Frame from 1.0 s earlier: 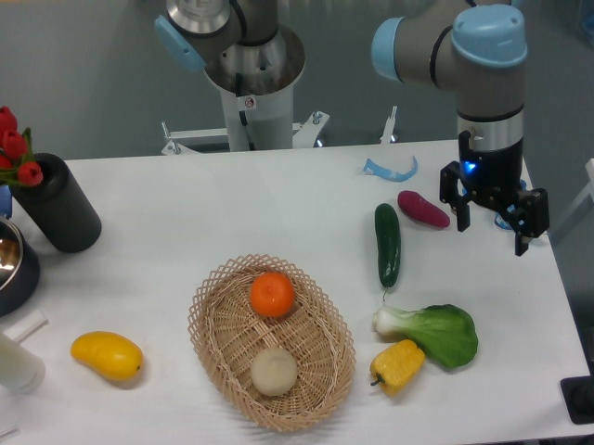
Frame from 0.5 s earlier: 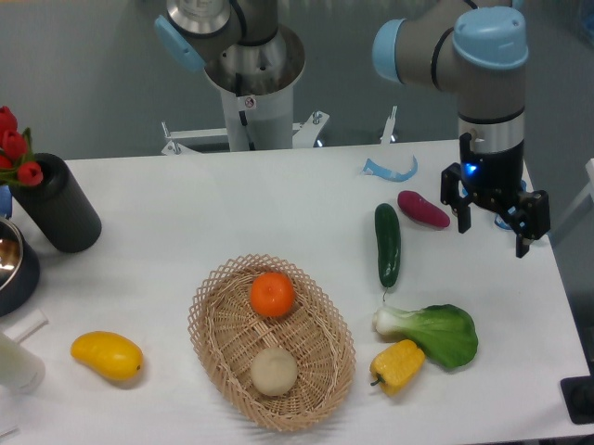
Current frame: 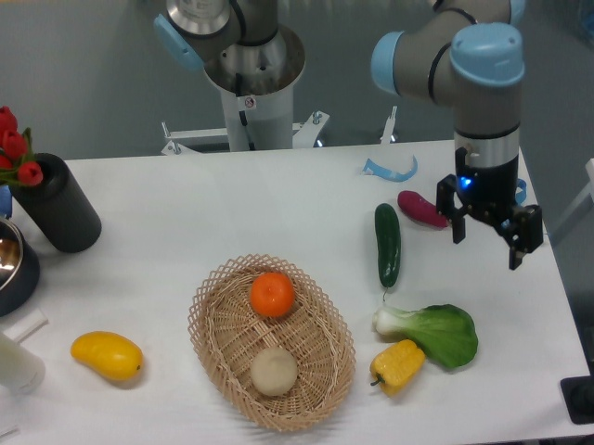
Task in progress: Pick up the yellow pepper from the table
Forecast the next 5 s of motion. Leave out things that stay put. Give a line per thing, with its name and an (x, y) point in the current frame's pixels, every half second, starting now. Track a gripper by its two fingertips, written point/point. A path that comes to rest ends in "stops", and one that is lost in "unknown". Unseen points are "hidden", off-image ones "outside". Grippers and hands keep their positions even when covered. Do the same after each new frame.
yellow pepper: (397, 366) (397, 366) (397, 366) (397, 366) (397, 366) (397, 366) (397, 367) (395, 367) (393, 368) (396, 371) (372, 366)
wicker basket: (272, 342) (272, 342) (267, 339) (257, 335) (247, 331) (237, 327) stops
orange fruit: (272, 295) (272, 295) (273, 292) (268, 289) (263, 286) (258, 284) stops
round beige bun: (274, 372) (274, 372) (265, 368) (252, 363) (239, 359) (226, 354) stops
gripper: (516, 263)/(463, 239) (481, 307)/(430, 281) (453, 337)/(407, 306) (442, 359)/(395, 329) (426, 367)/(379, 339) (418, 369)/(372, 341) (420, 375)/(376, 345) (418, 377)/(374, 347) (405, 371)/(385, 358) (421, 377)/(400, 366) (384, 363)/(358, 354)

